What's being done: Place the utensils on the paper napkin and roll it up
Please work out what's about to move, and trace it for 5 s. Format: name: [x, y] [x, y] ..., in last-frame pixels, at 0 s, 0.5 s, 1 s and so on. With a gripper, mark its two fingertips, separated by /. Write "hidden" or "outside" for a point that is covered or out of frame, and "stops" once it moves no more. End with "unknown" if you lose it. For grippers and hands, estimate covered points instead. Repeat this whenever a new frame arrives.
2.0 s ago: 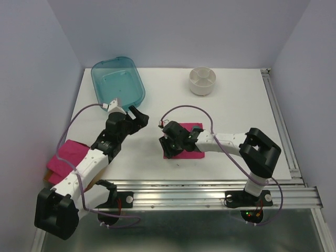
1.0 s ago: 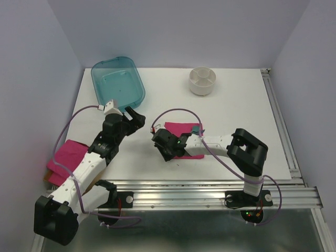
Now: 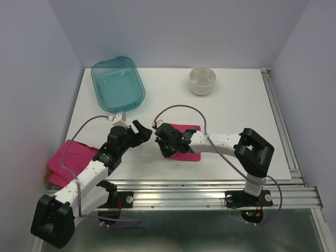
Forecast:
robot's left gripper: [139, 136]/[151, 131] [148, 137]/[159, 134] [151, 138]/[160, 136] [156, 141]/[164, 141] [160, 142]/[168, 143] [163, 138]/[172, 141] [166, 136]/[174, 141] [164, 136]/[172, 141] [164, 137]/[171, 142] [168, 137]/[175, 142] [169, 137]/[176, 142]
robot's right gripper: [163, 152]/[163, 152] [166, 146]/[166, 146] [171, 143]/[171, 143] [173, 141]/[173, 141] [174, 139]/[174, 139] [174, 138]/[174, 138] [175, 138]/[175, 138] [176, 138]/[176, 138] [176, 138]/[176, 137] [177, 137]/[177, 137] [176, 137]/[180, 136]

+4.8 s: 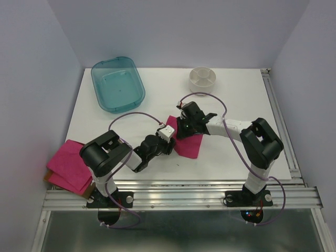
pink paper napkin: [185, 138] [185, 138] [187, 139] [189, 140] [192, 140] [194, 140] [195, 140] [196, 140] [196, 140] [194, 138] [191, 135]
robot's left gripper: [169, 136]/[176, 142] [170, 137]/[176, 142] [173, 140]/[179, 145] [177, 141]/[184, 147] [179, 140]/[185, 146] [182, 138]/[189, 145] [184, 139]/[190, 145] stops
robot's right gripper: [176, 137]/[178, 137] [182, 134]/[188, 133] [193, 149]/[194, 150] [197, 151]/[197, 151] [199, 151]/[199, 151] [201, 149]/[212, 151] [206, 148]/[215, 153] [208, 153]/[216, 158] [211, 155]/[211, 155] [207, 147]/[207, 147] [197, 137]/[197, 137]

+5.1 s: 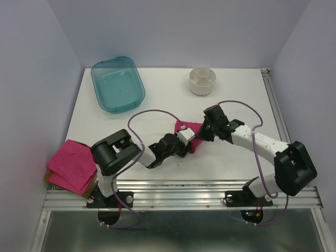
robot's left gripper: [186, 141]/[192, 147] [186, 141]/[192, 147] [185, 140]/[191, 146] [184, 137]/[190, 142] [178, 135]/[184, 139] [185, 136]/[191, 141] [190, 136]/[194, 140] [185, 138]/[188, 140] stops
robot's right gripper: [196, 136]/[196, 136] [193, 132]/[193, 132] [193, 131]/[193, 131] [193, 131]/[193, 131] [191, 133]/[191, 133] [189, 131]/[189, 131] [188, 130]/[188, 130] [188, 131]/[188, 131] [187, 129]/[187, 129] [183, 121]/[187, 123] [190, 130]/[190, 130]

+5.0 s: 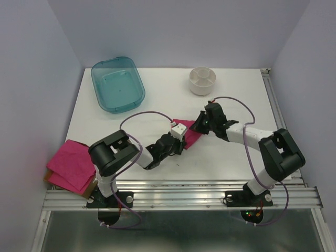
robot's left gripper: [184, 140]/[186, 142] [184, 139]/[186, 141] [184, 140]/[186, 141] [184, 140]/[187, 141] [185, 140]/[187, 142] [185, 140]/[187, 142] [185, 140]/[187, 142] [185, 140]/[187, 142] [185, 140]/[187, 142] [184, 140]/[188, 142] [174, 133]/[181, 136]
robot's right gripper: [190, 128]/[190, 128] [191, 142]/[191, 142] [188, 141]/[188, 141] [188, 145]/[188, 145] [187, 134]/[187, 134] [184, 132]/[184, 132] [184, 126]/[184, 126] [185, 128]/[185, 128] [185, 132]/[185, 132] stops

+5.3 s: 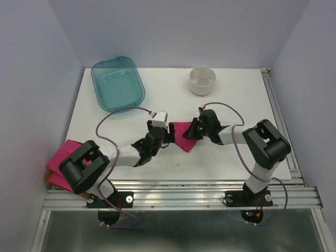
pink paper napkin: [188, 135] [189, 140] [190, 141] [190, 141] [190, 141] [190, 141] [191, 141] [191, 141] stops
robot's left gripper: [161, 128]/[174, 130] [157, 125]/[173, 127] [165, 133]/[176, 132] [170, 138]/[177, 136] [174, 134]/[175, 134] [179, 134]/[179, 134] [179, 133]/[179, 133] [181, 132]/[181, 132] [181, 132]/[181, 132] [185, 132]/[185, 132] [193, 134]/[193, 134]
robot's right gripper: [183, 136]/[183, 136] [186, 141]/[186, 141] [187, 142]/[187, 142] [187, 142]/[187, 142] [187, 142]/[187, 142] [186, 142]/[186, 142] [187, 141]/[187, 141] [188, 138]/[188, 138] [191, 143]/[191, 143] stops

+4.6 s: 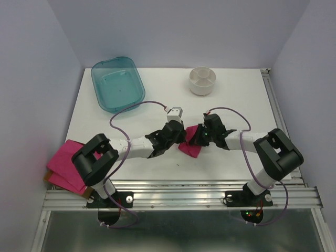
robot's left gripper: [186, 132]/[186, 132] [193, 135]/[193, 135] [193, 135]/[193, 135] [194, 137]/[194, 137] [195, 140]/[195, 140] [196, 141]/[196, 141] [197, 140]/[197, 140] [196, 140]/[197, 141] [186, 137]/[200, 140] [183, 145]/[197, 149] [179, 142]/[193, 145]
robot's right gripper: [189, 143]/[189, 143] [188, 143]/[188, 143] [191, 138]/[191, 138] [197, 139]/[197, 139] [201, 136]/[204, 138] [196, 132]/[202, 138] [194, 135]/[198, 139] [195, 137]/[196, 138] stops

